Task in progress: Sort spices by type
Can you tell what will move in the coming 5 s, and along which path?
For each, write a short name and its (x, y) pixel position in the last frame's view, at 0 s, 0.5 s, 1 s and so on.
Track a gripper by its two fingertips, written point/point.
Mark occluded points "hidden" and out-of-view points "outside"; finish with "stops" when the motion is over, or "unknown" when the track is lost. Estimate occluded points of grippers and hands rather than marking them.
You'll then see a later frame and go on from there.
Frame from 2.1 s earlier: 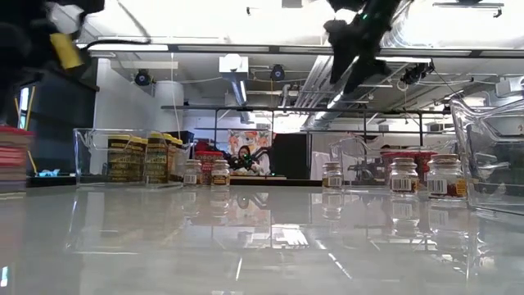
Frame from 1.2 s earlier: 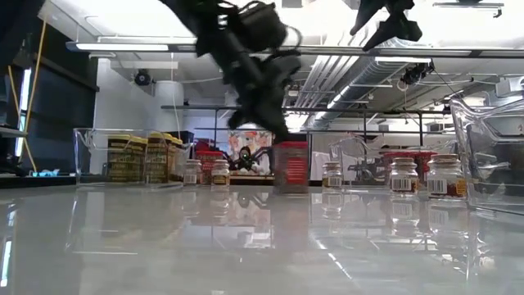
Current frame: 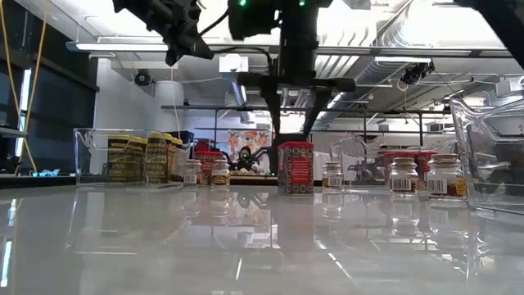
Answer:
red smoked paprika tin: (296, 168) (296, 168) (296, 168) (296, 168) (297, 168) (296, 158) (338, 135) (373, 134) (379, 158) (379, 164) (379, 170)
robot's right gripper: (281, 135)/(306, 136) (271, 126)/(295, 127) (277, 129)/(307, 128) (274, 131)/(308, 131) (271, 150)/(305, 151) (282, 160)/(307, 160) (332, 106)/(349, 103) (368, 141)/(385, 141) (366, 153)/(385, 154) (357, 141)/(380, 143) (406, 143)/(408, 143)

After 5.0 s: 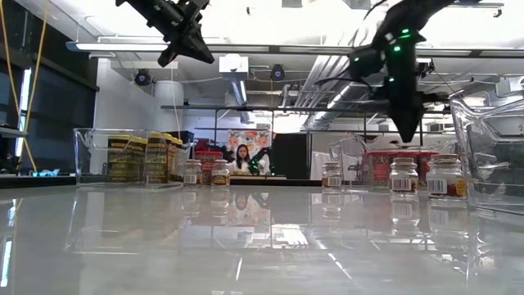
robot's right gripper: (406, 143)/(408, 143) (407, 162)/(408, 162) (407, 162)/(407, 162) (431, 157)/(431, 157) (424, 158)/(424, 158) (405, 155)/(405, 155) (379, 166)/(379, 166) (379, 164)/(379, 164) (347, 137)/(347, 137) (353, 158)/(353, 158) (369, 161)/(369, 161)

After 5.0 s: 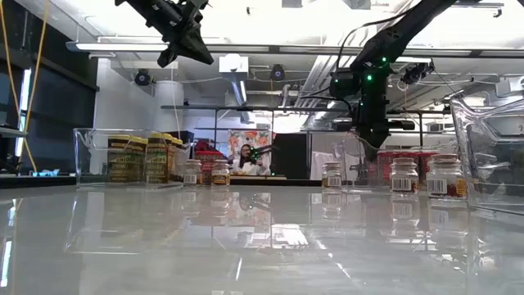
robot's left gripper: (212, 63)/(212, 63) (212, 63)/(212, 63) (212, 63)/(212, 63) (211, 64)/(211, 64) (211, 64)/(211, 64) (211, 64)/(211, 64) (211, 64)/(211, 64) (195, 64)/(195, 64) (93, 4)/(92, 1) outside outside
robot's right gripper: (369, 161)/(369, 161) (364, 145)/(364, 145) (379, 145)/(379, 145) (387, 147)/(387, 147) (386, 152)/(386, 152) (387, 152)/(387, 152) (387, 152)/(387, 152) (379, 120)/(379, 120) (367, 96)/(367, 96) (365, 95)/(365, 95) (363, 94)/(363, 94)

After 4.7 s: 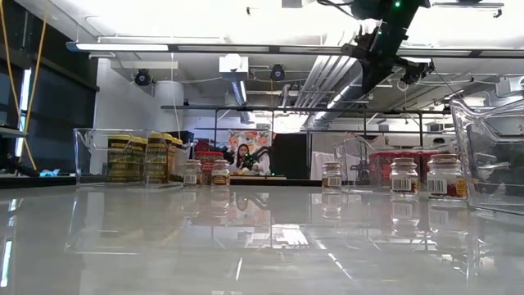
red smoked paprika tin: hidden hidden hidden hidden hidden (269, 167) (268, 167) (268, 167) (268, 167) (249, 140) (291, 114)
robot's left gripper: outside outside outside outside (208, 148)/(208, 148) (261, 124)/(261, 124) (203, 66)/(203, 66) (189, 76)/(189, 76) stops
robot's right gripper: (363, 94)/(363, 94) (363, 94)/(363, 94) (363, 94)/(363, 94) (362, 94)/(362, 94) (358, 94)/(358, 94) (317, 58)/(317, 58) (278, 38)/(279, 62) (267, 103)/(261, 119) (271, 142)/(262, 150) (254, 131)/(256, 137) (278, 96)/(287, 100)

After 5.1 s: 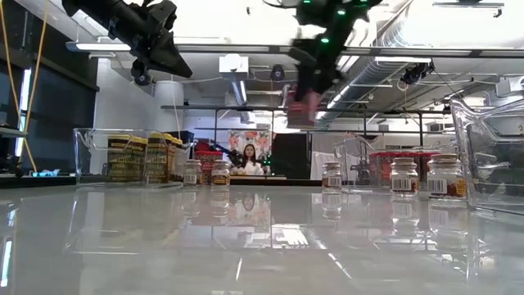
red smoked paprika tin: (303, 109) (351, 132) (360, 145) (359, 156) (357, 167) (358, 170) (360, 170) stops
robot's right gripper: (297, 99)/(307, 102) (350, 118)/(368, 122) (347, 144)/(365, 144) (351, 150)/(375, 149) (342, 135)/(360, 135) (351, 145)/(351, 145) (352, 155)/(352, 155) (361, 155)/(361, 155) (362, 142)/(362, 142) (365, 147)/(365, 147) (363, 153)/(363, 153)

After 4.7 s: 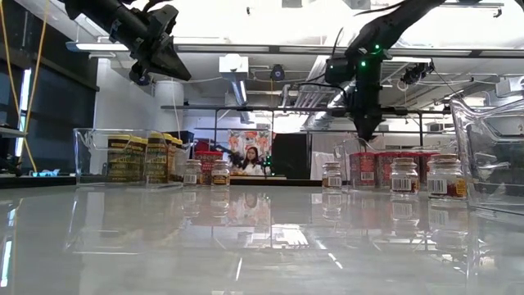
red smoked paprika tin: (209, 168) (209, 168) (209, 168) (209, 168) (209, 168) (209, 168) (242, 169) (270, 168) (281, 168) (289, 168) (296, 168)
robot's left gripper: (190, 79)/(190, 79) (189, 81)/(189, 81) (188, 81)/(188, 81) (189, 81)/(189, 81) (200, 111)/(200, 111) (206, 147)/(206, 147) (238, 154)/(238, 154) (264, 160)/(264, 160) (296, 144)/(296, 144) (248, 62)/(248, 62) (205, 68)/(205, 68)
robot's right gripper: (363, 146)/(363, 146) (369, 153)/(369, 153) (365, 152)/(365, 152) (359, 130)/(359, 130) (330, 104)/(330, 104) (306, 76)/(306, 76) (329, 21)/(329, 21) (334, 19)/(334, 19) (336, 23)/(336, 23) (314, 23)/(316, 28) (301, 100)/(305, 113)

